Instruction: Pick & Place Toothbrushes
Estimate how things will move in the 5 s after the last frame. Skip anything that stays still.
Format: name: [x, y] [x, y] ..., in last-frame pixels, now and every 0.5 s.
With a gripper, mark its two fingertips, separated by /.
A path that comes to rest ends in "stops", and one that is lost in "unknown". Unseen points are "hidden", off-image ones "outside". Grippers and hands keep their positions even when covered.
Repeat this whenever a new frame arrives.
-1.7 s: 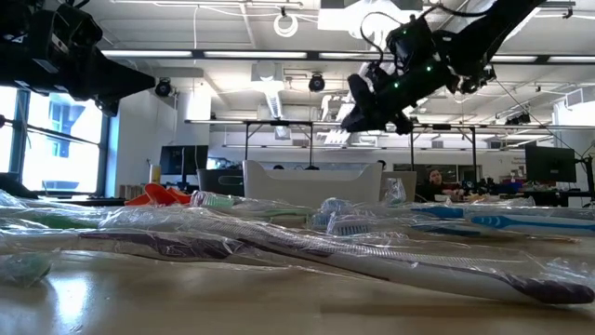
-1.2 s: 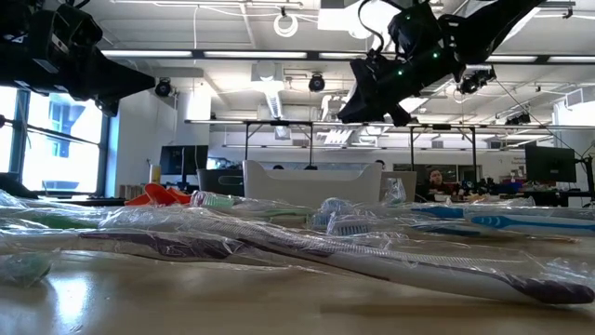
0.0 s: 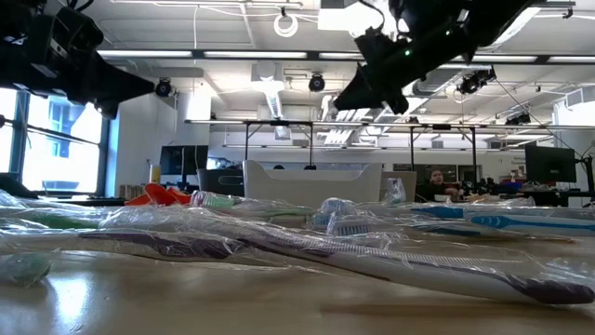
robot's right gripper: [337, 104]/[339, 107] [388, 111]/[388, 111] [409, 125]/[409, 126] [407, 120]/[407, 120] [473, 149]/[473, 149] [525, 154]/[526, 154] [551, 151]/[552, 151] [545, 151]/[546, 152] [537, 160]/[543, 161] [562, 169]/[580, 171] outside

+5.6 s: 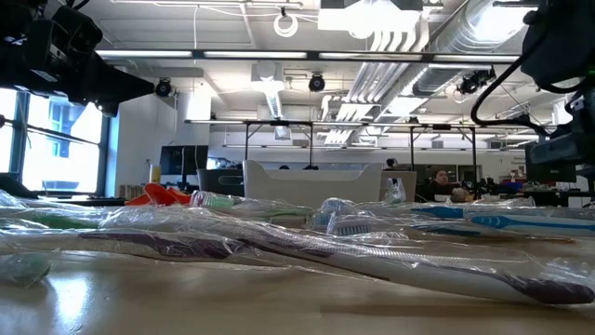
wrapped purple and white toothbrush: hidden hidden hidden hidden [578, 190] [543, 175] [484, 150] [418, 120] [344, 96] [308, 111] [298, 135]
robot's left gripper: [155, 89]/[155, 89] [155, 89]/[155, 89] [155, 89]/[155, 89] [155, 89]/[155, 89] [155, 89]/[155, 89] [155, 89]/[155, 89] [155, 89]/[155, 89] [160, 87]/[160, 87] [158, 85]/[158, 85] [157, 75]/[157, 75] [157, 75]/[157, 75]
robot's right gripper: outside outside outside outside outside [514, 168]/[516, 169] [459, 130]/[460, 130] [384, 84]/[385, 85] [336, 64]/[336, 65] [317, 82]/[318, 83] [298, 102]/[299, 103]

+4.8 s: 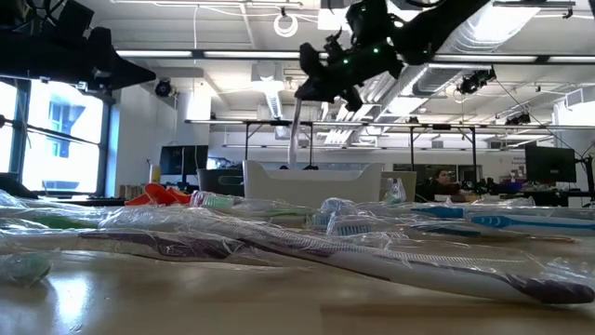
wrapped purple and white toothbrush: [296, 128] [300, 146] [295, 158] [292, 167] hidden hidden hidden hidden hidden hidden hidden
robot's left gripper: [157, 75]/[157, 75] [157, 75]/[157, 75] [157, 76]/[157, 76] [157, 78]/[157, 78] [157, 79]/[157, 79] [157, 79]/[157, 79] [157, 80]/[157, 80] [157, 90]/[157, 90] [156, 97]/[156, 97] stops
robot's right gripper: [299, 96]/[300, 97] [304, 113]/[305, 114] [294, 132]/[295, 133] [296, 143]/[300, 146] [307, 155]/[317, 159] [318, 149]/[326, 151] [348, 120]/[351, 121] [390, 118]/[391, 119] [400, 133]/[401, 133] [401, 157]/[401, 157] [398, 155]/[398, 155]

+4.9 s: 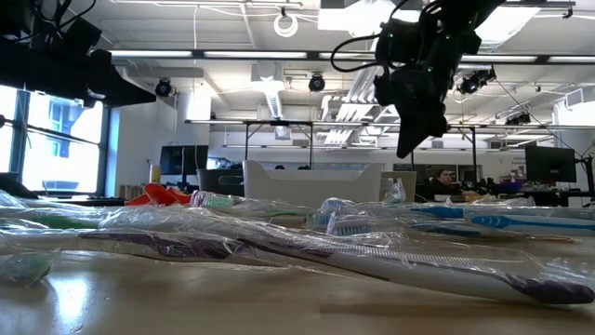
robot's right gripper: [400, 156]/[401, 156] [390, 152]/[390, 152] [393, 171]/[393, 171] [396, 131]/[396, 131] [404, 137]/[404, 137] [420, 150]/[423, 151] [443, 174]/[444, 177] [464, 196]/[464, 198] [466, 198]/[465, 201] [465, 200]/[463, 201] [472, 213]/[471, 213]

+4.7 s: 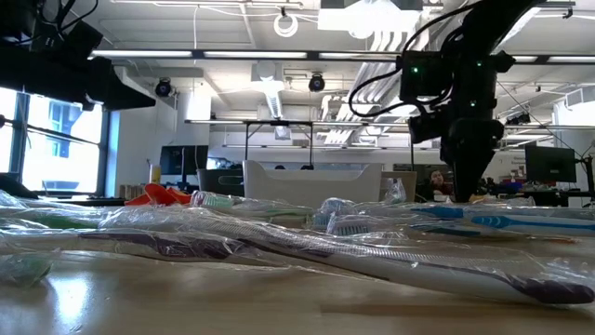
wrapped red and white toothbrush: [465, 204] [465, 204] [459, 195] [422, 123] [390, 77] [343, 91] [331, 100] [331, 99] [330, 97] [329, 94] [325, 87]
robot's left gripper: [155, 102]/[155, 102] [155, 103]/[155, 103] [155, 102]/[155, 102] [157, 89]/[157, 89] [157, 89]/[157, 89] [159, 86]/[159, 86] [159, 74]/[159, 74] [172, 85]/[172, 85] [183, 88]/[183, 88] [198, 101]/[198, 101] [206, 96]/[206, 96]
robot's right gripper: [462, 203]/[461, 203] [470, 213]/[469, 213] [463, 204]/[463, 205] [421, 124]/[421, 125] [387, 68]/[387, 69] [340, 93]/[341, 94] [333, 106]/[333, 106] [331, 100]/[331, 101] [331, 100]/[331, 100] stops

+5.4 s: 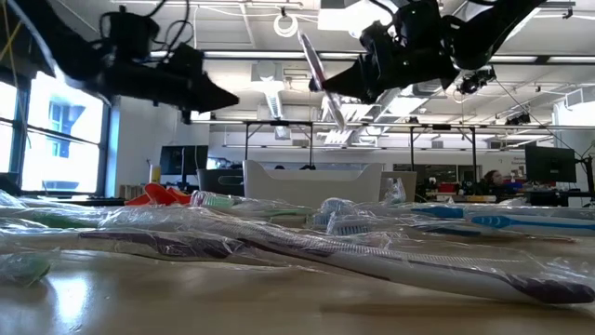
wrapped red and white toothbrush: [322, 81] [324, 90] [326, 99] [342, 114] [359, 150] [371, 175] hidden hidden hidden hidden hidden
robot's left gripper: [242, 103]/[242, 103] [287, 96]/[287, 96] [288, 95]/[288, 95] [281, 105]/[281, 105] [277, 105]/[277, 105] [277, 107]/[277, 107] [277, 107]/[277, 107] [276, 110]/[276, 110] [276, 111]/[276, 111] [273, 115]/[273, 115] [238, 103]/[238, 103]
robot's right gripper: [324, 86]/[324, 87] [324, 94]/[325, 95] [327, 104]/[328, 104] [345, 119]/[346, 119] [363, 154]/[364, 154] [371, 187]/[372, 187] [371, 184]/[377, 184] [360, 137]/[363, 138] [355, 133]/[356, 133] stops

